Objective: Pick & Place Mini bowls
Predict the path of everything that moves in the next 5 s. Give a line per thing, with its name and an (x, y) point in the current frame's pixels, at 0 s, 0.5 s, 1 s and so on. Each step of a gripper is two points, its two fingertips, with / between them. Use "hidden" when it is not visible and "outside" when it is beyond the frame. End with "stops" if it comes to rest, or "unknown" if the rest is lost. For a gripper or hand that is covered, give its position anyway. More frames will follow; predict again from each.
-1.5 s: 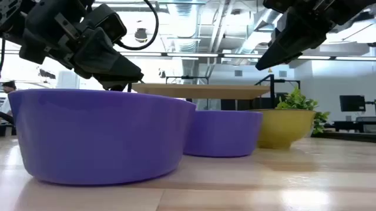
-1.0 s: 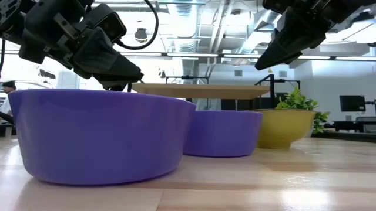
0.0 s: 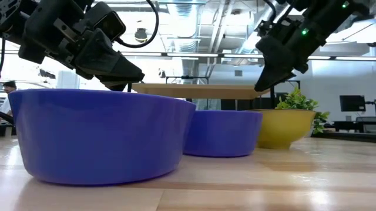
robot's left gripper: (145, 76)/(142, 72) (141, 67)/(139, 65) (142, 70)/(141, 69) (138, 80)/(137, 81) (131, 91)/(128, 94) (127, 109)/(124, 115) (126, 112)/(123, 117) (127, 112)/(125, 117) (124, 116)/(121, 121) (123, 118)/(120, 122) (125, 120)/(124, 120)
robot's right gripper: (256, 90)/(258, 90) (260, 88)/(261, 88) (259, 81)/(260, 81) (258, 78)/(259, 78) (254, 77)/(255, 77) (250, 76)/(251, 76) stops

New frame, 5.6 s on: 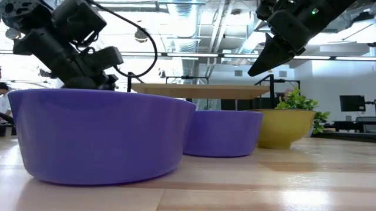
small yellow bowl: hidden (150, 82) (156, 68) (159, 64) (161, 74) (160, 76) (161, 76) stops
robot's left gripper: (123, 117)/(123, 117) (141, 87)/(141, 87) (159, 42)/(159, 42) (161, 53)/(161, 53) (161, 75)/(161, 75) (158, 73)/(158, 74) (160, 73)/(160, 73) (160, 72)/(160, 73) (160, 72)/(159, 73) (159, 65)/(158, 68) (161, 33)/(161, 32)

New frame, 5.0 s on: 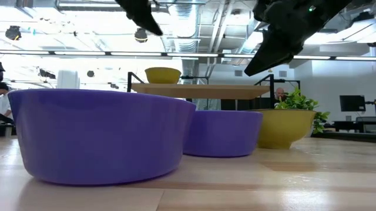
robot's left gripper: (161, 33)/(161, 32) (134, 58)/(131, 51) (113, 71)/(102, 59) (118, 69)/(105, 56) (122, 76)/(109, 64) stops
robot's right gripper: (247, 74)/(248, 75) (258, 72)/(257, 74) (272, 91)/(273, 93) (269, 93)/(271, 94) (273, 100)/(275, 100) (280, 108)/(282, 108) (288, 112)/(289, 113) (282, 112)/(286, 114) (280, 114)/(285, 117) (279, 113)/(283, 117) (278, 113)/(282, 116)

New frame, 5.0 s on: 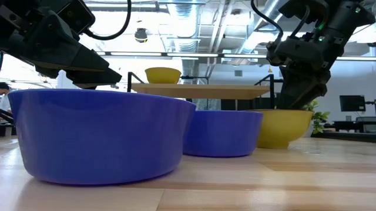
small yellow bowl: (275, 128) (275, 128) (275, 128) (275, 128) (279, 124) (283, 120) (269, 102) (236, 64) (223, 53) (210, 56) (201, 59)
robot's left gripper: (121, 76)/(108, 64) (121, 76)/(108, 64) (121, 76)/(108, 64) (121, 76)/(108, 64) (121, 76)/(108, 64) (121, 76)/(108, 64) (121, 76)/(108, 64) (121, 76)/(108, 64) (131, 53)/(114, 52) (167, 3)/(162, 13) (171, 34)/(163, 46)
robot's right gripper: (278, 113)/(282, 116) (278, 113)/(282, 116) (281, 121)/(285, 124) (282, 122)/(284, 124) (283, 122)/(283, 122) (278, 110)/(278, 110) (268, 91)/(268, 92) (239, 64)/(239, 64) (230, 58)/(230, 58) (218, 67)/(218, 67) (209, 67)/(209, 67)

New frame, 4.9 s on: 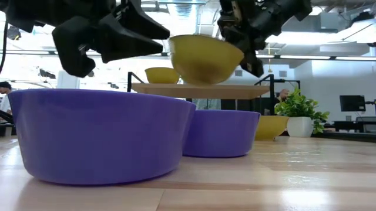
small yellow bowl: (206, 59) (188, 61) (182, 64) (184, 63) (187, 64) (187, 62) (186, 61) (187, 59) (188, 61) (185, 64) (185, 66)
robot's left gripper: (172, 34)/(163, 46) (168, 40)/(158, 53) (167, 46)/(155, 59) (163, 51)/(155, 60) (159, 53)/(156, 56) (156, 54)/(155, 55) stops
robot's right gripper: (212, 68)/(212, 68) (194, 74)/(194, 75) (191, 67)/(191, 67) (193, 67)/(193, 67) (193, 67)/(193, 67) (193, 65)/(193, 66) (194, 65)/(194, 67) (194, 65)/(196, 69) (197, 69)/(199, 73) (203, 57)/(207, 68) (217, 36)/(219, 44)

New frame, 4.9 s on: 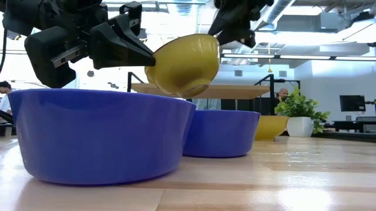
small yellow bowl: (185, 66) (183, 69) (182, 70) (178, 58) (174, 46) (170, 38) (167, 50) (165, 61) (163, 69) stops
robot's left gripper: (156, 57)/(156, 57) (158, 59)/(158, 59) (160, 61)/(160, 61) (174, 38)/(173, 38) outside (168, 38)/(168, 38) (166, 57)/(166, 57) (165, 57)/(165, 58) (163, 59)/(164, 59) (162, 57)/(163, 60) (162, 56)/(162, 60)
robot's right gripper: (212, 36)/(215, 45) (234, 38)/(234, 38) (246, 36)/(246, 36) (256, 43)/(256, 43) (259, 60)/(259, 60) (256, 59)/(256, 59) (257, 59)/(257, 59) (257, 59)/(257, 59) (257, 59)/(257, 59) (257, 59)/(257, 59) (269, 79)/(269, 79)

